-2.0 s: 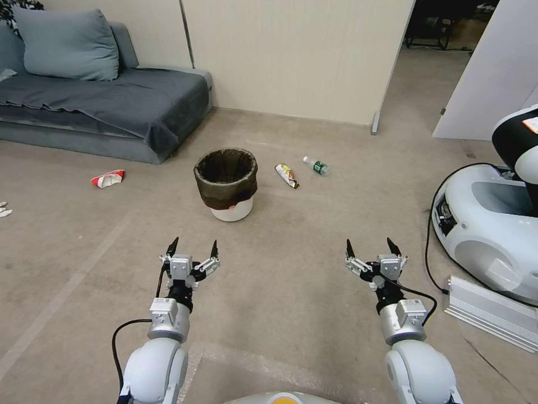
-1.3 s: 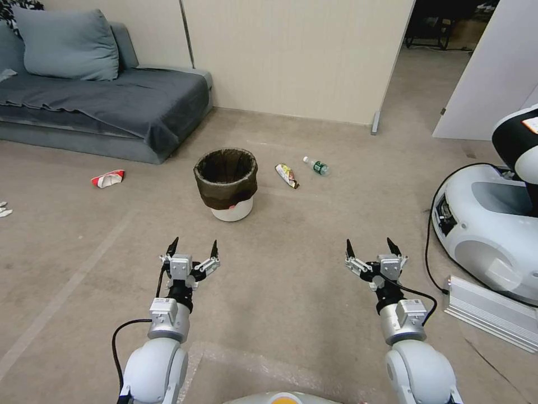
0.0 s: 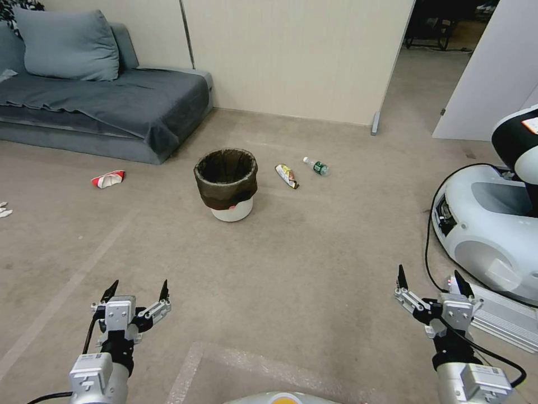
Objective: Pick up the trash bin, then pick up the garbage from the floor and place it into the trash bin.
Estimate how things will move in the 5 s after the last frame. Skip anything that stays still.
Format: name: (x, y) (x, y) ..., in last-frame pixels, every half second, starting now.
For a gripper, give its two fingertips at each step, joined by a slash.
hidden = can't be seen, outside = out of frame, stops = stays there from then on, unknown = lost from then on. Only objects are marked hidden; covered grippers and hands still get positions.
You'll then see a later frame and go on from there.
white trash bin with black liner: (226, 184) (226, 184) (226, 184) (226, 187) (225, 191) (224, 198) (222, 205) (221, 212) (218, 223) (215, 237) (212, 254)
yellow and white snack wrapper: (287, 176) (287, 176) (287, 176) (287, 178) (287, 181) (288, 186) (288, 192) (289, 198) (288, 206) (291, 216) (292, 230)
clear plastic bottle with green label: (317, 166) (317, 166) (317, 166) (317, 168) (318, 172) (319, 176) (320, 182) (323, 187) (323, 194) (326, 204) (330, 215)
robot's left gripper: (117, 283)/(166, 281) (118, 279)/(167, 278) (116, 271)/(165, 269) (117, 273)/(166, 272) (119, 276)/(168, 274) (117, 273)/(166, 272) (117, 272)/(167, 271) (113, 269)/(163, 267) (114, 267)/(165, 265) stops
robot's right gripper: (456, 272)/(402, 267) (429, 268)/(380, 266) (421, 266)/(373, 265) (424, 267)/(376, 265) (425, 267)/(377, 265) (429, 265)/(380, 263) (433, 265)/(383, 262) (430, 263)/(381, 261) (430, 265)/(381, 263) (434, 265)/(384, 263) (436, 265)/(385, 262)

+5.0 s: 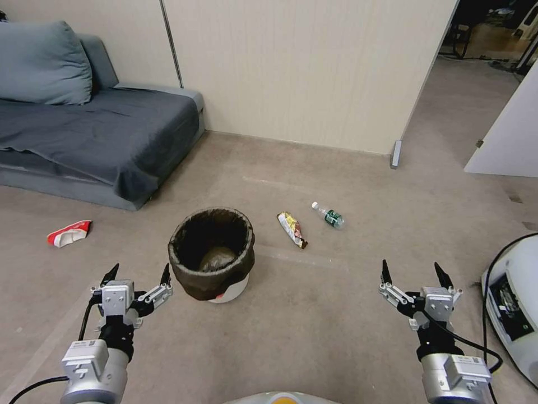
white trash bin with black liner: (212, 254) (208, 275) (206, 287) stops
yellow and white snack wrapper: (292, 230) (293, 243) (293, 252) stops
clear plastic bottle with green label: (330, 215) (332, 229) (334, 237) stops
robot's left gripper: (117, 267)/(167, 265) (118, 266)/(168, 264) (126, 263)/(175, 262) (142, 263)/(184, 262) (138, 267)/(177, 264) (138, 274)/(175, 270) (140, 279)/(176, 275) (159, 280)/(178, 278) (171, 280)/(173, 280) (169, 275)/(170, 275) (163, 264)/(164, 264)
robot's right gripper: (436, 265)/(385, 262) (436, 265)/(386, 262) (437, 264)/(386, 261) (430, 267)/(380, 264) (419, 270)/(371, 270) (417, 272)/(369, 272) (416, 275)/(369, 274) (416, 274)/(368, 274) (418, 274)/(370, 273) (423, 272)/(374, 270) (431, 269)/(381, 265)

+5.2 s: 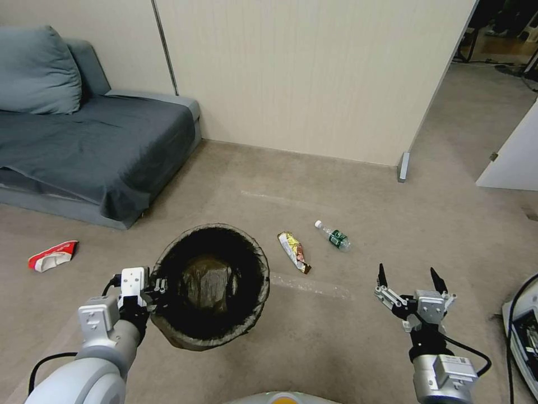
white trash bin with black liner: (210, 286) (209, 284) (210, 285) (210, 287) (207, 284) (200, 290) (199, 291) (199, 295) stops
yellow and white snack wrapper: (293, 252) (293, 252) (294, 269) (296, 287) (297, 292) stops
clear plastic bottle with green label: (334, 237) (334, 237) (337, 252) (340, 267) (341, 272) stops
robot's left gripper: (163, 267)/(164, 267) (162, 267)/(163, 267) (163, 268)/(164, 268) (164, 269)/(164, 269) (160, 264)/(160, 264) (152, 270)/(153, 270) (152, 273)/(153, 273) (152, 275)/(153, 274) (152, 279)/(153, 279) stops
robot's right gripper: (431, 270)/(382, 266) (434, 269)/(384, 265) (432, 271)/(383, 267) (431, 271)/(382, 267) (408, 262)/(364, 265) (361, 255)/(326, 261) (323, 278)/(294, 283) (309, 290)/(283, 293) (309, 288)/(283, 290) (315, 291)/(289, 293) (308, 294)/(291, 296)

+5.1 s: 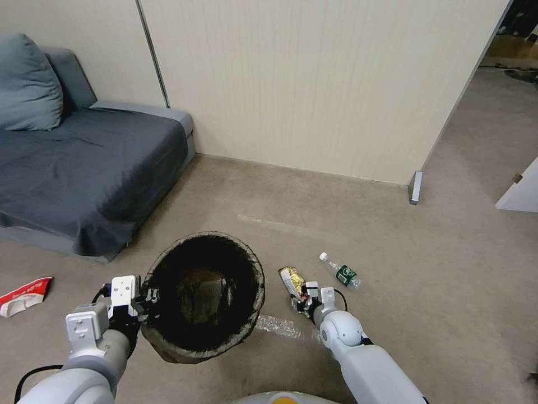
yellow and white snack wrapper: (297, 291) (306, 285) (300, 265) (272, 222) (223, 228) (198, 267) (207, 290) (213, 298) (214, 298) (214, 296) (212, 303)
robot's left gripper: (156, 278)/(156, 278) (156, 278)/(157, 278) (156, 277)/(157, 277) (160, 271)/(161, 271) (162, 267)/(163, 267) (163, 267)/(164, 267) (164, 267)/(164, 266) (161, 269)/(162, 269) (160, 271)/(161, 271) (159, 271)/(160, 271) (158, 277)/(159, 277)
robot's right gripper: (306, 294)/(292, 296) (301, 295)/(300, 295) (308, 255)/(308, 255) (289, 199)/(289, 199) (198, 230)/(198, 230) (187, 282)/(187, 282) (198, 278)/(178, 294) (209, 255)/(170, 286) (290, 173)/(252, 194) (374, 182)/(340, 190) (380, 214)/(350, 221)

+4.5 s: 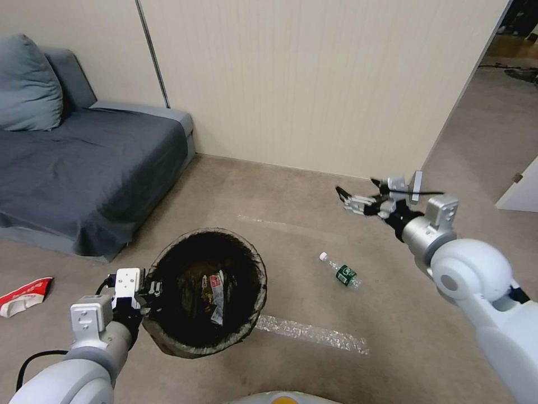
white trash bin with black liner: (205, 293) (203, 300) (202, 304) (201, 309) (200, 311) (201, 311) (202, 309) (203, 307) stops
yellow and white snack wrapper: (214, 296) (212, 303) (210, 308) (209, 313) (208, 315) (209, 314) (210, 312) (210, 310) stops
clear plastic bottle with green label: (341, 272) (341, 272) (341, 272) (341, 272) (341, 272) (340, 272) (345, 258) (347, 228) (321, 190) (263, 218) (238, 263)
robot's left gripper: (159, 271)/(160, 271) (158, 277)/(159, 277) (156, 282)/(157, 282) (155, 286)/(155, 286) (155, 289)/(156, 289) (156, 288)/(157, 288) (156, 286)/(157, 286) (157, 284)/(158, 284) stops
robot's right gripper: (374, 182)/(340, 190) (380, 214)/(350, 221) (372, 237)/(346, 244) (364, 251)/(340, 259) (351, 264)/(328, 273) (353, 270)/(332, 277) (347, 275)/(337, 278) (357, 221)/(351, 223) (325, 186)/(318, 189) (250, 223)/(243, 229) (235, 265)/(227, 272)

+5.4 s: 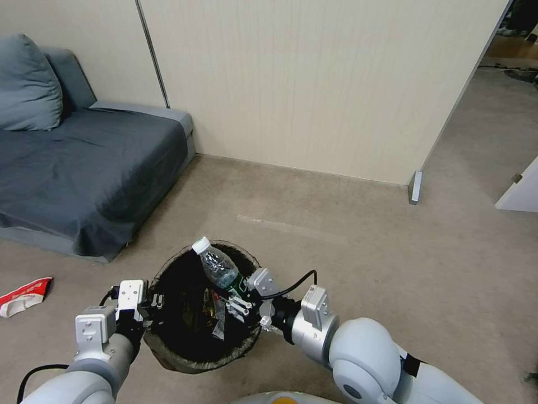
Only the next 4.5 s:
white trash bin with black liner: (207, 306) (207, 306) (208, 306) (208, 303) (209, 298) (213, 294) stops
yellow and white snack wrapper: (214, 310) (212, 310) (209, 311) (209, 306) (210, 302) (214, 297) (218, 296) stops
clear plastic bottle with green label: (229, 276) (218, 293) (207, 310) (209, 305) (210, 301) (213, 296) stops
robot's left gripper: (161, 283)/(162, 283) (162, 283)/(163, 283) (162, 283)/(163, 283) (163, 279)/(164, 279) (162, 276)/(163, 276) (167, 271)/(168, 270) stops
robot's right gripper: (228, 274)/(215, 287) (238, 264)/(206, 296) (269, 220)/(231, 250) (373, 193)/(327, 207) (425, 235)/(374, 237) (426, 248)/(374, 247) (425, 252)/(373, 252) (426, 254)/(373, 253) (427, 258)/(375, 255) (427, 258)/(375, 256)

